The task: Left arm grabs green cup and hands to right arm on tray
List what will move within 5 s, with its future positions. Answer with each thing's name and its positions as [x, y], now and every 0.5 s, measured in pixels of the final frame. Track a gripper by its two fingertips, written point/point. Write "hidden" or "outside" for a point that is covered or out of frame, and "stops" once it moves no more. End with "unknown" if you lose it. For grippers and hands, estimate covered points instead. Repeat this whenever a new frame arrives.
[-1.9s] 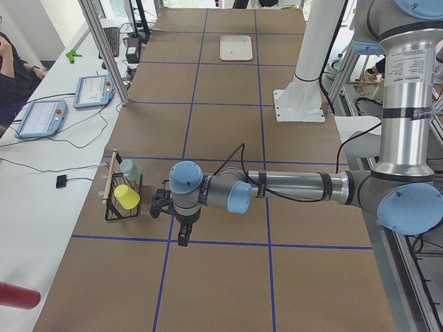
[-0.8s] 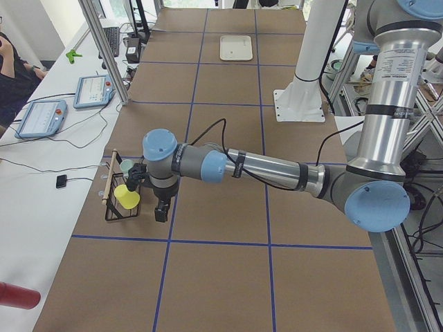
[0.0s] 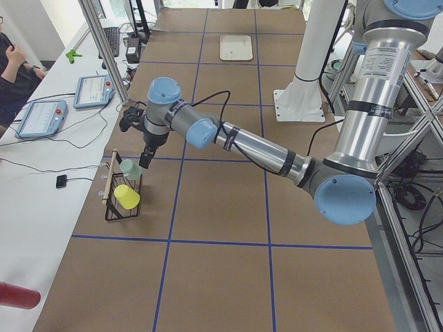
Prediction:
robot's left gripper: [146, 169]/[157, 150] [144, 161]/[148, 143] [143, 158]/[142, 140] [147, 159]/[144, 142] [144, 165]/[141, 148] [141, 167]/[138, 151] [138, 169]/[135, 153] [136, 172]/[132, 156] [130, 171]/[125, 156] stops

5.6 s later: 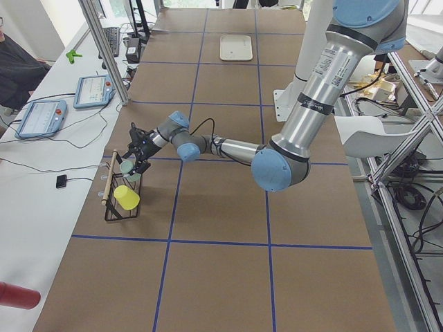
pale green cup: [130, 170] [130, 170] [129, 169] [128, 163] [127, 156] [126, 147] [126, 138] [135, 128] [148, 117] [159, 108] hidden
robot's left gripper: [129, 174]/[124, 158] [129, 175]/[125, 160] [128, 174]/[124, 162] [125, 168]/[122, 156] [124, 163]/[122, 151] [125, 159]/[123, 147] [122, 143]/[120, 130] [124, 138]/[121, 125] [138, 131]/[133, 117] [163, 112]/[156, 100] [183, 92]/[174, 82]
robot's right gripper: [219, 8]/[217, 2] [219, 8]/[217, 2] [219, 8]/[217, 2] [219, 8]/[217, 3] [219, 8]/[218, 3] [220, 8]/[218, 3] [216, 7]/[215, 2] [203, 9]/[201, 5] [191, 18]/[192, 17] [191, 31]/[192, 33] [197, 39]/[198, 45]

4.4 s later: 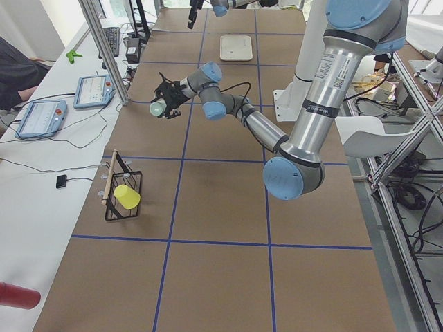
robot's left gripper: [158, 116]/[152, 103] [179, 96]/[170, 86] [195, 81]/[184, 73] [207, 74]/[195, 68] [210, 69]/[198, 65] [213, 67]/[200, 65] [216, 68]/[203, 65] [216, 67]/[204, 65] [218, 66]/[205, 64] [221, 66]/[208, 64] [222, 66]/[209, 64]
robot's right gripper: [190, 28]/[191, 30] [195, 37]/[197, 42] [206, 44]/[206, 54] [213, 46]/[212, 57] [216, 49]/[215, 60] [216, 49]/[215, 61] [216, 49]/[214, 61] [218, 51]/[216, 63] [218, 53]/[217, 64] [216, 53]/[215, 64] [215, 54]/[214, 65]

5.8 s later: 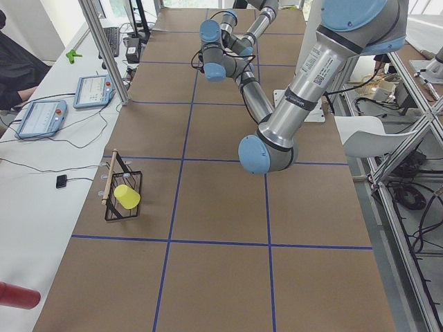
pale green cup: hidden hidden hidden hidden hidden hidden hidden hidden [192, 40] [193, 34] [198, 32]
robot's left gripper: [222, 66]/[210, 64] [222, 66]/[210, 64] [222, 67]/[210, 65] [222, 67]/[210, 65] [223, 67]/[210, 65] [225, 66]/[208, 62] [225, 66]/[208, 63] [224, 69]/[207, 63] [217, 75]/[203, 64] [200, 79]/[190, 62] [184, 93]/[179, 75]
robot's right gripper: [214, 58]/[213, 67] [213, 60]/[213, 67] [213, 61]/[213, 66] [214, 62]/[214, 66] [214, 64]/[214, 65] [214, 64]/[214, 65] [205, 62]/[205, 63] [195, 52]/[195, 52] [190, 38]/[190, 38] [191, 32]/[191, 32] [197, 30]/[196, 30]

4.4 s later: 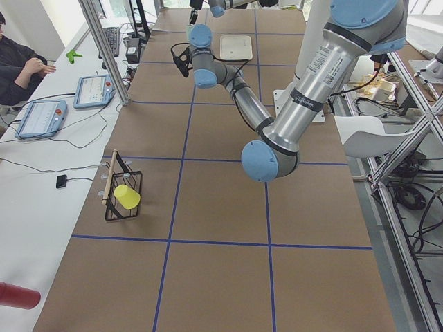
pale green cup: [192, 34] [197, 32] [207, 32] [218, 34] [224, 37] [231, 40] stops
robot's left gripper: [204, 78]/[193, 62] [187, 89]/[181, 71] [180, 103]/[176, 85] [185, 112]/[182, 94] [188, 116]/[184, 98] [189, 117]/[185, 99] [191, 119]/[187, 100] [192, 121]/[188, 103] [189, 136]/[189, 117] [185, 163]/[191, 145] [193, 195]/[201, 176]
robot's right gripper: [191, 32]/[190, 32] [195, 30]/[195, 30] [204, 31]/[204, 31] [219, 33]/[219, 32] [226, 35]/[226, 34] [230, 37]/[230, 37] [233, 38]/[230, 36] [234, 34]/[230, 30] [230, 26]/[226, 21] [225, 10]/[221, 5] [226, 2]/outside

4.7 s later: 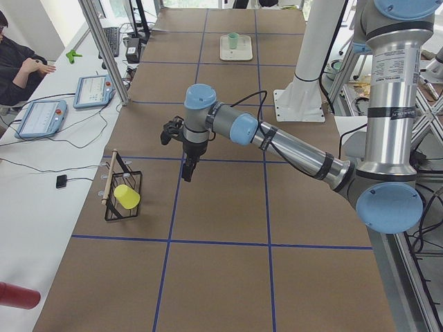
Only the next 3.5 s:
robot's left gripper: [186, 174]/[194, 156] [195, 204]/[202, 184] [199, 223]/[204, 201] [214, 225]/[218, 202] [215, 229]/[219, 204] [189, 234]/[195, 210] [184, 238]/[189, 213] [183, 237]/[189, 212]

